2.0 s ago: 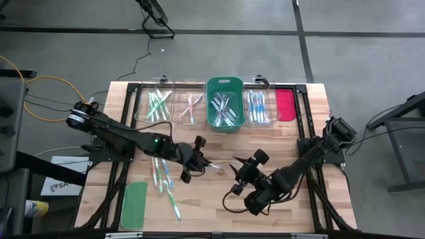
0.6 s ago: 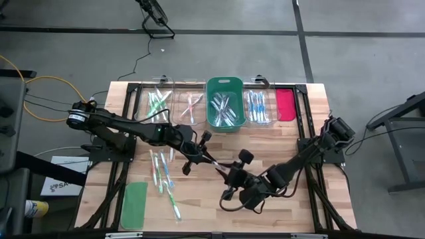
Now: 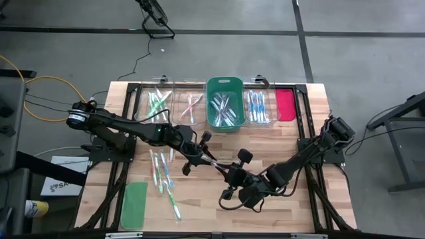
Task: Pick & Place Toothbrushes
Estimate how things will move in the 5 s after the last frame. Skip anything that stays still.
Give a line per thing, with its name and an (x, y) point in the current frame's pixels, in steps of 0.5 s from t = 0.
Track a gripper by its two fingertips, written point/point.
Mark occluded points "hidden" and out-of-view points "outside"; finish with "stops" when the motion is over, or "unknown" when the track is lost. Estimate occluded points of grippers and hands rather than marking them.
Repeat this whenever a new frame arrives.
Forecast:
gray wrapped toothbrush: (213, 162) (211, 151) (215, 135) (219, 119) (220, 114) (220, 112) (220, 110) stops
robot's left gripper: (216, 159)/(214, 163) (211, 152)/(207, 159) (205, 143)/(202, 151) (201, 141)/(199, 149) (192, 140)/(191, 148) (188, 140)/(187, 148) (186, 140)/(185, 148) (175, 139)/(177, 146) (171, 140)/(175, 145) (169, 143)/(173, 147) (176, 150)/(176, 151)
robot's right gripper: (217, 167)/(217, 166) (221, 153)/(222, 152) (221, 130)/(222, 129) (229, 112)/(230, 112) (230, 105)/(234, 102) (227, 102)/(236, 96) (229, 106)/(238, 100) (225, 131)/(233, 124) (225, 136)/(234, 129) stops

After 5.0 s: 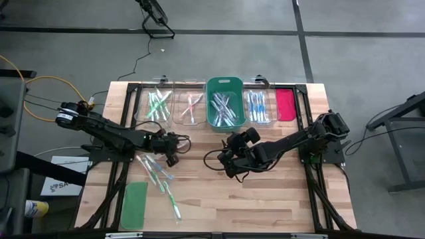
red wrapped toothbrush: (173, 145) (196, 154) (185, 131) (187, 110) (190, 105) (192, 107) stops
robot's left gripper: (176, 150)/(176, 151) (194, 155)/(194, 155) (190, 127)/(190, 128) (186, 107)/(186, 107) (184, 101)/(184, 101) (188, 102)/(186, 103) (191, 101)/(185, 104) (176, 120)/(173, 125) (163, 153)/(160, 157) (164, 165)/(160, 168) (162, 166)/(158, 169)
robot's right gripper: (223, 139)/(232, 132) (222, 147)/(230, 139) (221, 148)/(230, 140) (221, 148)/(230, 140) (221, 147)/(230, 139) (221, 146)/(230, 138) (221, 147)/(230, 139) (222, 149)/(230, 141) stops

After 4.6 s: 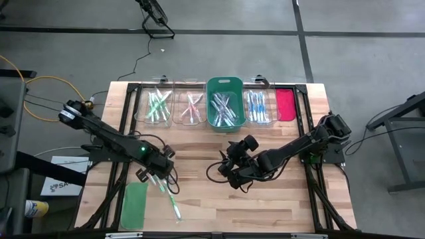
blue wrapped toothbrush: (159, 167) (159, 167) (159, 167) (183, 159) (196, 159) (196, 158) (198, 155) (200, 152) (210, 144) (245, 113) (259, 85)
robot's left gripper: (164, 165)/(160, 169) (161, 166)/(157, 169) (161, 168)/(160, 168) (184, 157)/(184, 157) (198, 159)/(198, 160) (199, 159)/(199, 159) (198, 160)/(198, 161) (199, 158)/(198, 161) (200, 145)/(200, 155) (197, 136)/(198, 145) (196, 138)/(196, 147)
robot's right gripper: (221, 150)/(229, 142) (221, 151)/(229, 143) (221, 151)/(229, 143) (221, 155)/(229, 146) (215, 162)/(222, 152) (202, 163)/(206, 151) (198, 158)/(201, 148) (200, 157)/(200, 156) (211, 150)/(211, 149) (250, 116)/(251, 116) (263, 100)/(264, 100)

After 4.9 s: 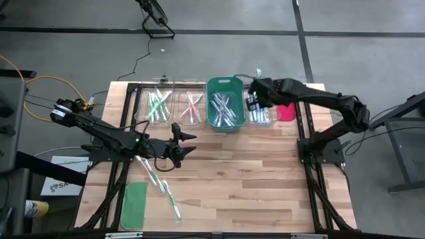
blue wrapped toothbrush: (259, 84) (258, 92) (256, 100) (256, 105) stops
green wrapped toothbrush: (173, 201) (173, 201) (173, 201) (173, 201) (173, 201) (173, 201) (173, 201) (173, 202) (175, 199) (178, 193) (177, 176)
robot's left gripper: (196, 138)/(196, 147) (197, 140)/(196, 150) (196, 142)/(195, 151) (195, 142)/(193, 152) (189, 155)/(185, 164) (177, 179)/(169, 186) (174, 187)/(166, 195) (177, 194)/(169, 201) (172, 198)/(171, 198) (174, 195)/(174, 195) (178, 171)/(178, 171)
robot's right gripper: (262, 101)/(263, 101) (260, 108)/(261, 108) (259, 110)/(263, 109) (260, 108)/(266, 106) (255, 122)/(260, 118) (247, 144)/(252, 139) (242, 151)/(247, 146) stops

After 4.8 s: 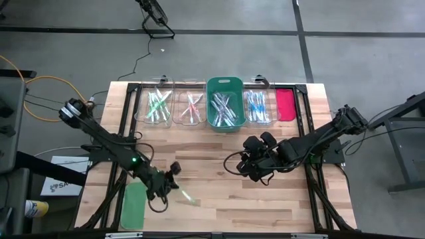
green wrapped toothbrush: (180, 190) (172, 155) (164, 120) (158, 93) (159, 100) (159, 104) stops
robot's left gripper: (178, 188)/(178, 188) (171, 138)/(171, 138) (154, 104)/(154, 104) (149, 97)/(149, 97) (150, 97)/(151, 98) (152, 98)/(158, 103) (163, 131)/(163, 139) (160, 154)/(157, 162) (155, 169)/(149, 174) (156, 167)/(150, 172) (156, 168)/(152, 171)

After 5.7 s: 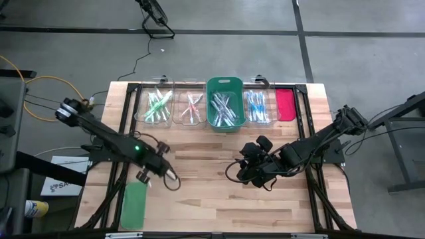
green wrapped toothbrush: (163, 167) (154, 131) (155, 104) (161, 98) (160, 103) (158, 105) stops
robot's left gripper: (161, 165)/(161, 165) (166, 130)/(166, 130) (160, 106)/(160, 106) (155, 100)/(155, 100) (153, 100)/(157, 103) (154, 96)/(159, 102) (159, 107)/(161, 114) (160, 128)/(158, 136) (157, 152)/(153, 160) (151, 164)/(145, 170) (147, 165)/(141, 171)

